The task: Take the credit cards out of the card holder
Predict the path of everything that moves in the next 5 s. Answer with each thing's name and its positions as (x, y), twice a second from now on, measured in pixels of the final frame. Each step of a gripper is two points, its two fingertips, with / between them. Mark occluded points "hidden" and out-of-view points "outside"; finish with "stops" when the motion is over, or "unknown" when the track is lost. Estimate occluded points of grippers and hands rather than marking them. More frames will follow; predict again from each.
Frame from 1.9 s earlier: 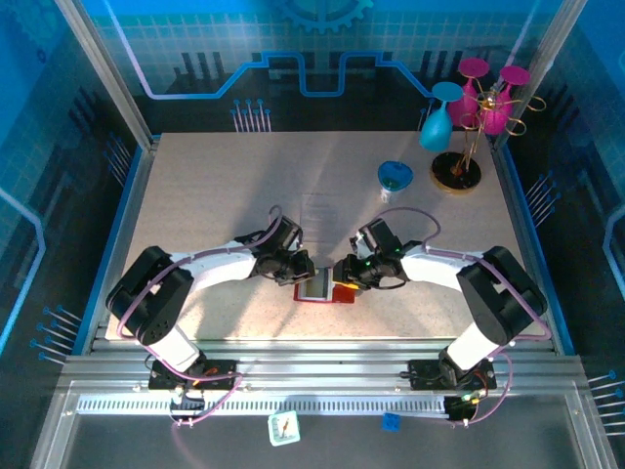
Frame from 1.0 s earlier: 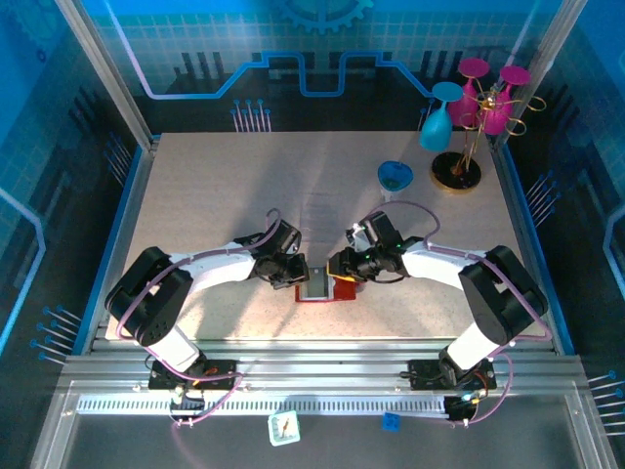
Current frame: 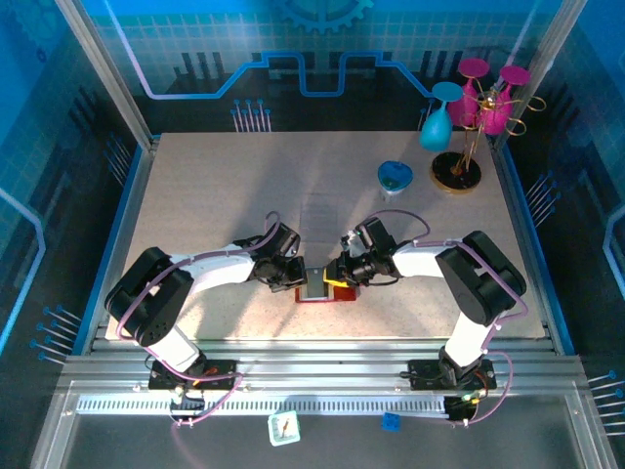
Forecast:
black credit card: (316, 282) (316, 282) (318, 282) (320, 282) (323, 282) (331, 283) (338, 283) (335, 282) (335, 282) (335, 282) (338, 273)
robot's right gripper: (325, 279)/(330, 281) (325, 280)/(328, 282) (325, 282)/(327, 282) (327, 282)/(328, 282) (334, 281)/(334, 282) (344, 283)/(344, 283) (349, 283)/(349, 283) (342, 279)/(343, 279) (341, 278)/(343, 279) (342, 279)/(342, 279) (345, 274)/(345, 274)

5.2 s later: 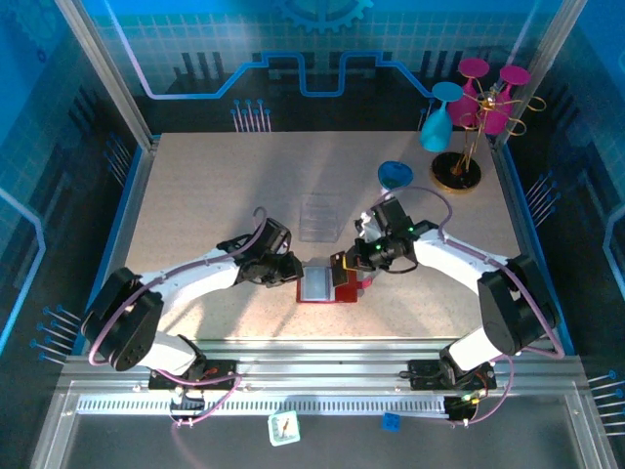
black credit card: (340, 269) (333, 250) (326, 230) (322, 218) (320, 217) (321, 229) stops
robot's left gripper: (294, 276)/(299, 274) (279, 283)/(287, 280) (267, 284)/(276, 280) (258, 283)/(267, 279) (254, 289)/(263, 284) stops
robot's right gripper: (345, 266)/(345, 266) (344, 238)/(344, 238) (328, 220)/(328, 220) (323, 213)/(323, 213) (321, 214)/(321, 214) (323, 225)/(323, 225) (320, 233)/(320, 231) (319, 231)/(320, 226) (319, 219)/(320, 213) (319, 216)/(320, 209) (319, 225)/(320, 216)

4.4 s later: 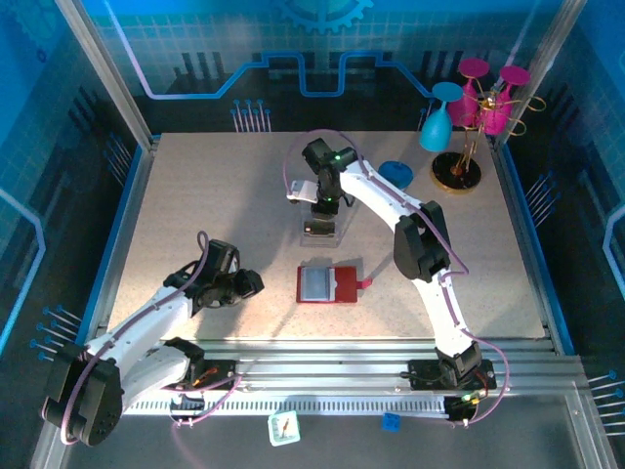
robot's left gripper: (250, 291)/(260, 286) (250, 291)/(260, 286) (254, 289)/(263, 284) (270, 280)/(279, 275) (294, 284)/(297, 283) (300, 284)/(301, 284) (300, 287)/(300, 287) (300, 289)/(300, 289) (299, 289)/(299, 289) (299, 289)/(299, 289) (301, 280)/(305, 278)
robot's right gripper: (319, 216)/(320, 208) (319, 224)/(320, 215) (320, 225)/(322, 214) (321, 254)/(327, 248) (321, 277)/(327, 277) (316, 281)/(324, 283) (315, 282)/(323, 284) (307, 280)/(314, 282) (312, 283)/(320, 285) stops

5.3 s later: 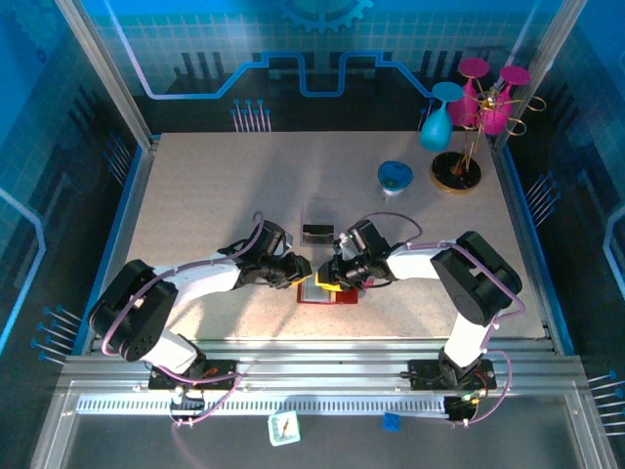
robot's left gripper: (305, 278)/(311, 274) (306, 281)/(315, 275) (312, 279)/(317, 275) (314, 278)/(319, 274) (319, 275)/(325, 271) (336, 275)/(346, 270) (342, 283)/(356, 276) (343, 283)/(357, 276) (336, 270)/(350, 264) (307, 278)/(320, 271) (310, 278)/(313, 276)
robot's right gripper: (317, 282)/(323, 285) (318, 282)/(324, 285) (319, 282)/(324, 285) (322, 276)/(328, 279) (343, 265)/(350, 268) (365, 254)/(372, 258) (369, 254)/(375, 258) (369, 257)/(376, 261) (365, 259)/(371, 263) (344, 267)/(351, 271) (330, 276)/(336, 279)

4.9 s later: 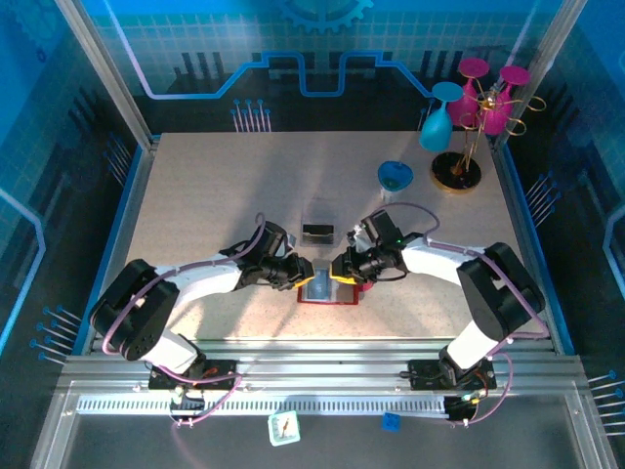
robot's left gripper: (308, 278)/(313, 275) (311, 281)/(313, 279) (311, 281)/(313, 280) (310, 283)/(312, 282) (310, 284)/(312, 283) (310, 284)/(312, 283) (308, 283)/(310, 282) (307, 283)/(309, 283) (304, 287)/(305, 287) stops

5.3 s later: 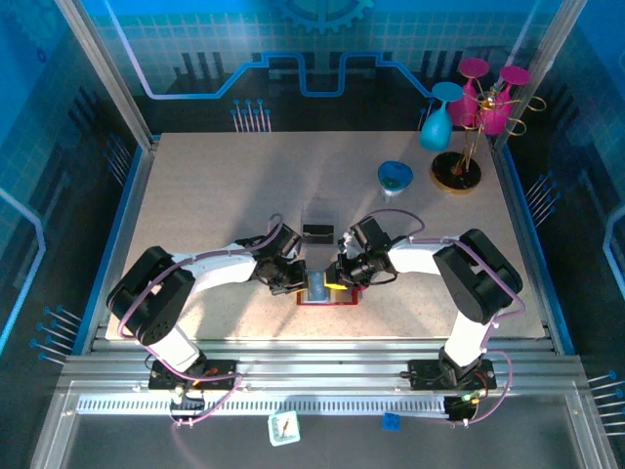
blue credit card: (317, 285) (318, 285) (328, 284) (337, 282) stops
robot's left gripper: (304, 288)/(305, 288) (304, 288)/(305, 287) (304, 287)/(305, 287) (304, 288)/(305, 287) (303, 288)/(308, 287) (303, 288)/(309, 286) (319, 273)/(327, 271) (332, 281)/(333, 281) (331, 285)/(331, 285) stops
robot's right gripper: (326, 284)/(329, 285) (328, 283)/(329, 283) (336, 280)/(337, 280) (346, 279)/(347, 279) (344, 277)/(346, 278) (342, 276)/(345, 278) (344, 278)/(349, 280) (350, 281)/(354, 282) (349, 279)/(353, 281) stops

